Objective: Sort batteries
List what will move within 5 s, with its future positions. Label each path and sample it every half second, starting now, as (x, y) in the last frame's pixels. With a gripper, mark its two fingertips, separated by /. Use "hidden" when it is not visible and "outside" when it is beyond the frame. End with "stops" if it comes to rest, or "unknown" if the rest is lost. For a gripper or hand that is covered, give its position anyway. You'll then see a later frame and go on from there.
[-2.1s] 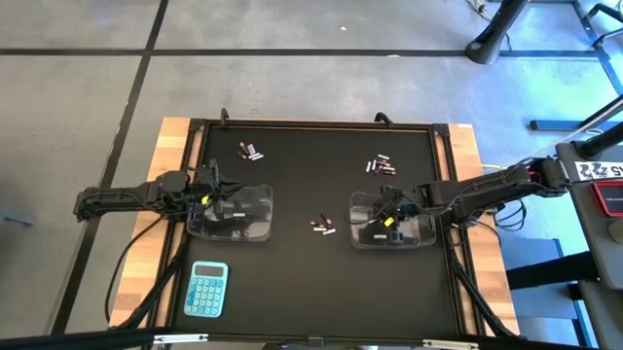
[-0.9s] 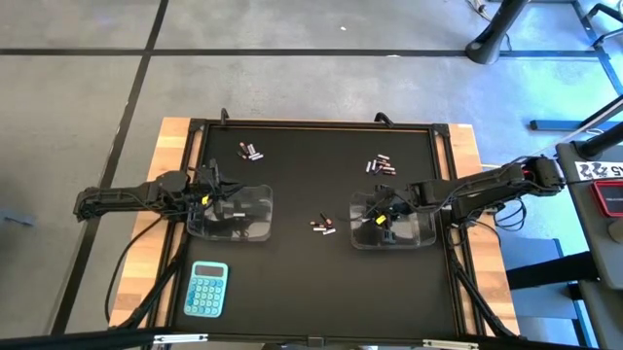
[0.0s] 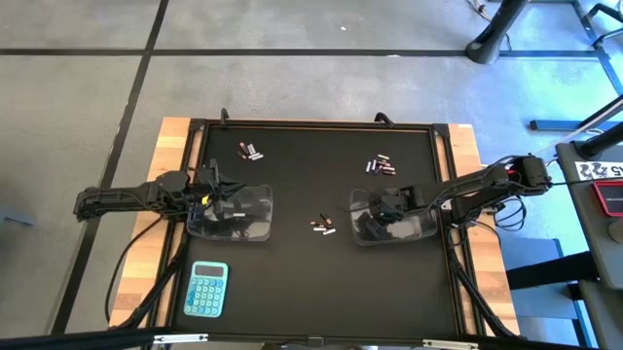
clear plastic container: (393, 215) (393, 215) (393, 215) (394, 219) (394, 222) (394, 224) (393, 225) (399, 247) (405, 269) (410, 282) (412, 283)
white battery: hidden hidden hidden hidden hidden hidden (383, 233) (390, 251) (397, 269) (401, 280) hidden
white battery: hidden hidden (372, 223) (371, 232) (365, 244) (374, 236) (386, 225) hidden hidden hidden hidden
right gripper: (376, 214)/(378, 218) (375, 213)/(379, 221) (374, 207)/(378, 217) (375, 222)/(378, 235) (376, 234)/(379, 246) (380, 242)/(382, 250) (385, 250)/(386, 253) (389, 271)/(390, 274) (393, 292)/(394, 295) (396, 301)/(398, 306) (397, 293)/(400, 303)

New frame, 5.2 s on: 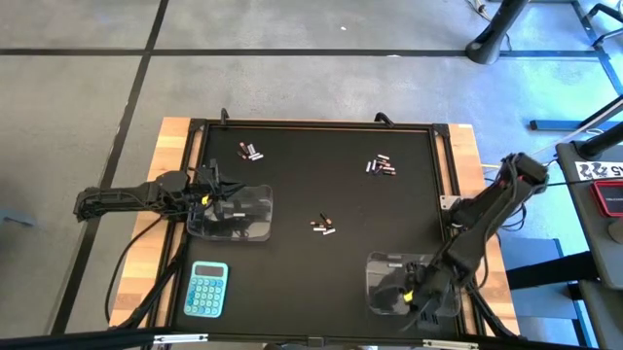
white battery: (368, 166) (368, 166) hidden hidden hidden hidden hidden hidden hidden (374, 183) hidden
right gripper: (397, 290)/(401, 302) (372, 203)/(372, 216) (369, 188)/(372, 196) (365, 173)/(373, 176) (364, 167)/(373, 168) (364, 167)/(373, 168) (366, 167)/(372, 168) (367, 167)/(371, 168) (369, 173)/(371, 175) (381, 215)/(382, 219) (391, 270)/(392, 274)

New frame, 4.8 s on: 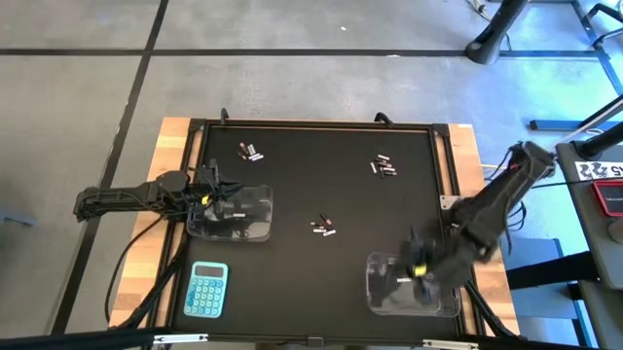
right gripper: (392, 267)/(393, 271) (389, 275)/(391, 278) (386, 282)/(389, 285) (386, 271)/(387, 275) (388, 252)/(387, 259) (379, 197)/(379, 206) (373, 171)/(370, 178) (374, 165)/(368, 171) (377, 165)/(369, 170) (374, 167)/(370, 170) (370, 181)/(368, 184)

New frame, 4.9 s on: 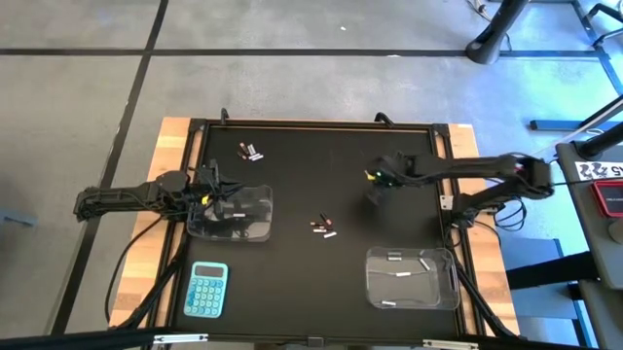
white battery: hidden hidden (386, 292) (387, 287) hidden (390, 283) (386, 285) (378, 288) (371, 290) stops
right gripper: (369, 171)/(366, 174) (377, 221)/(374, 224) (384, 270)/(381, 274) (389, 285)/(386, 288) (393, 281)/(387, 284) (394, 274)/(389, 279) (387, 232)/(383, 238) (381, 187)/(376, 192) (383, 174)/(376, 178) (383, 173)/(375, 177) (373, 175)/(369, 178)

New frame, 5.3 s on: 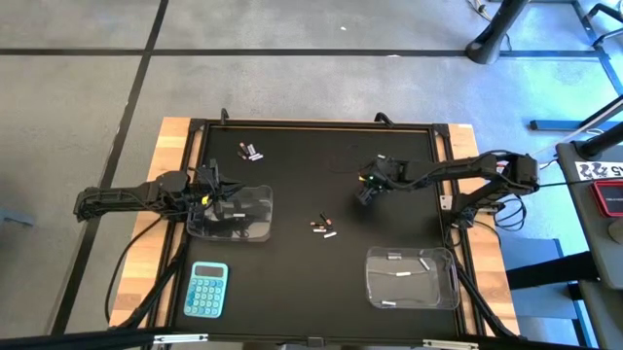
left gripper: (245, 185)/(245, 186) (245, 185)/(245, 186) (245, 185)/(245, 186) (240, 177)/(240, 179) (239, 165)/(240, 171) (256, 163)/(259, 173) (267, 162)/(271, 174) (268, 163)/(272, 174) (268, 163)/(272, 174) (269, 164)/(273, 175) (271, 171)/(273, 184)
right gripper: (368, 176)/(365, 179) (355, 174)/(351, 176) (339, 174)/(335, 176) (321, 179)/(319, 183) (302, 188)/(300, 192) (304, 187)/(302, 191) (307, 186)/(305, 191) (310, 185)/(307, 191) (308, 183)/(305, 189) (307, 183)/(305, 187) (293, 182)/(292, 186)

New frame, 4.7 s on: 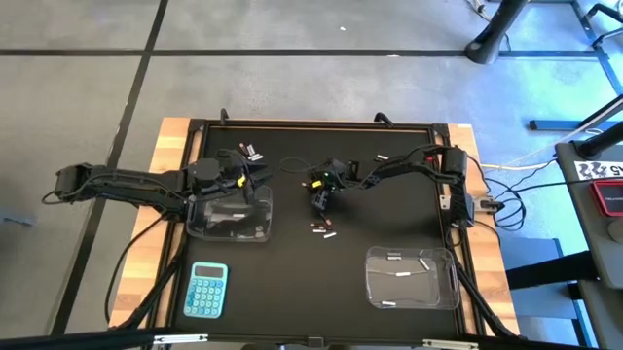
black and copper battery: (306, 185) (286, 183) (277, 184) (277, 182) (277, 181) (277, 181) (277, 181) (277, 182) (277, 182) hidden (248, 218)
left gripper: (269, 164)/(273, 175) (273, 173)/(274, 188) (279, 175)/(277, 193) (279, 177)/(277, 193) (279, 176)/(278, 190) (279, 175)/(278, 187) (279, 176)/(278, 187) (279, 178)/(279, 186) (277, 182)/(276, 185) (263, 194)/(262, 197) (253, 209)/(251, 212)
right gripper: (307, 183)/(305, 187) (286, 182)/(285, 186) (277, 183)/(277, 186) (277, 182)/(277, 185) (276, 181)/(276, 184) (276, 181)/(276, 184) (276, 181)/(276, 184) (276, 181)/(276, 185) (278, 180)/(278, 185) (287, 177)/(287, 188) (293, 175)/(291, 188)

